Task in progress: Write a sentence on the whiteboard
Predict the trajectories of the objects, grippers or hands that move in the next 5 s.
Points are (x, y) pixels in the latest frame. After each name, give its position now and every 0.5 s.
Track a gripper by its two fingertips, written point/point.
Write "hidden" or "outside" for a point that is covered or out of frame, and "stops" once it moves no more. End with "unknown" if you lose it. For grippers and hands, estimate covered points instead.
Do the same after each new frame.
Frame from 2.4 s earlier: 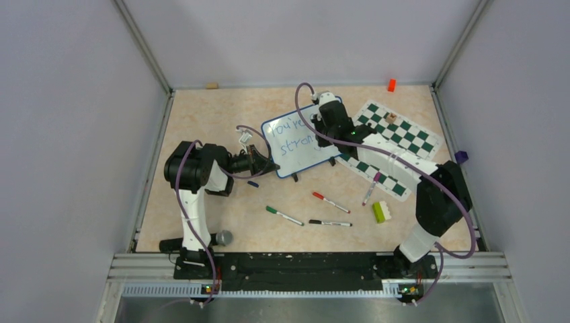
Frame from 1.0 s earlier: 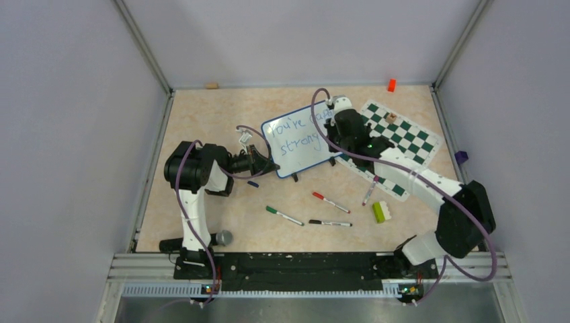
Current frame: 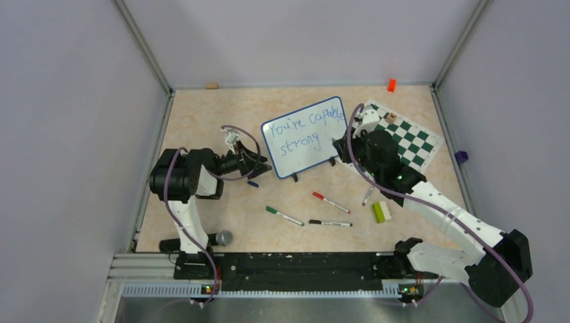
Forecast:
blue marker with white barrel: (342, 149) (341, 148) (339, 147) (339, 147) (340, 147) (342, 147) (345, 147) (345, 146) (345, 146) (341, 148) (332, 156)
robot's left gripper: (267, 159)/(271, 166) (250, 149)/(261, 154) (206, 176)/(227, 170) (199, 187)/(217, 174) (228, 191)/(238, 177) (241, 201)/(254, 187) (226, 190)/(243, 175) (239, 193)/(249, 178) (243, 179)/(251, 166) (249, 188)/(254, 180) (255, 186)/(255, 186)
robot's right gripper: (335, 141)/(337, 141) (336, 143)/(337, 143) (335, 143)/(337, 142) (336, 142)/(337, 142) (336, 142)/(337, 142) (337, 141)/(339, 141) (340, 139)/(342, 139) (340, 139)/(341, 139) (340, 139)/(342, 139) (340, 139)/(342, 139) (323, 157)/(325, 157)

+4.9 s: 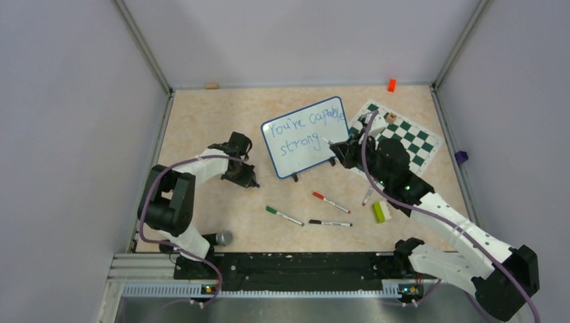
blue marker with white barrel: (338, 149) (318, 176) (298, 204) (293, 205) stops
blue marker cap: (254, 184) (260, 191) (266, 198) stops
robot's left gripper: (253, 185)/(253, 185) (262, 192)/(262, 192) (265, 199)/(265, 199) (267, 200)/(267, 200) stops
robot's right gripper: (332, 144)/(334, 144) (304, 184)/(305, 183) (292, 201)/(293, 200) (287, 208)/(288, 207) (283, 205)/(284, 204) stops

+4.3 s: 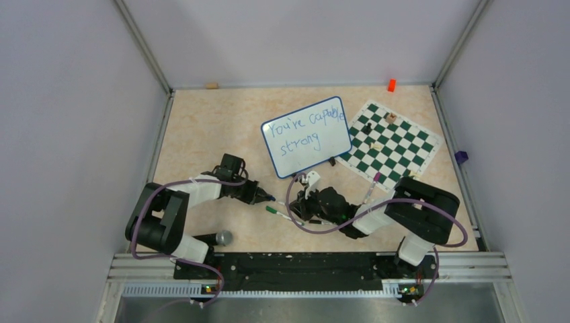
blue marker with white barrel: (292, 206) (291, 206) (290, 205) (290, 205) (291, 206) (292, 206) (293, 207) (299, 201) (306, 192) (304, 204) (304, 221)
blue marker cap: (270, 197) (270, 198) (271, 198) (271, 198) (272, 198) (274, 198) (275, 198) (282, 194) (290, 188) (291, 199) (298, 210)
robot's left gripper: (270, 198)/(270, 198) (270, 198)/(270, 198) (270, 198)/(270, 198) (270, 198)/(270, 198) (272, 198)/(272, 198) (273, 199)/(273, 199) (275, 200)/(275, 200) (285, 192)/(285, 192) (291, 188)/(291, 188) (293, 200)/(293, 199) (268, 191)/(283, 177)
robot's right gripper: (288, 205)/(289, 204) (287, 204)/(288, 203) (287, 204)/(288, 203) (286, 204)/(287, 203) (287, 204)/(288, 203) (288, 205)/(289, 204) (289, 204)/(290, 203) (295, 196)/(296, 195) (298, 190)/(299, 189) (294, 201)/(305, 193) (319, 173)/(338, 168)

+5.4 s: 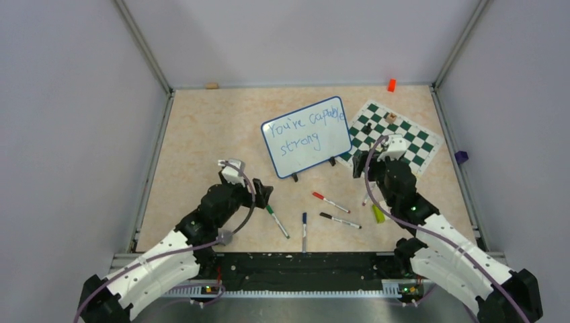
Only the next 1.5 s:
robot's left gripper: (248, 181)/(270, 186) (203, 170)/(229, 169) (195, 161)/(220, 159) (186, 156)/(210, 152)
robot's right gripper: (355, 157)/(378, 155) (382, 162)/(405, 162) (382, 153)/(407, 155) (383, 151)/(409, 155)

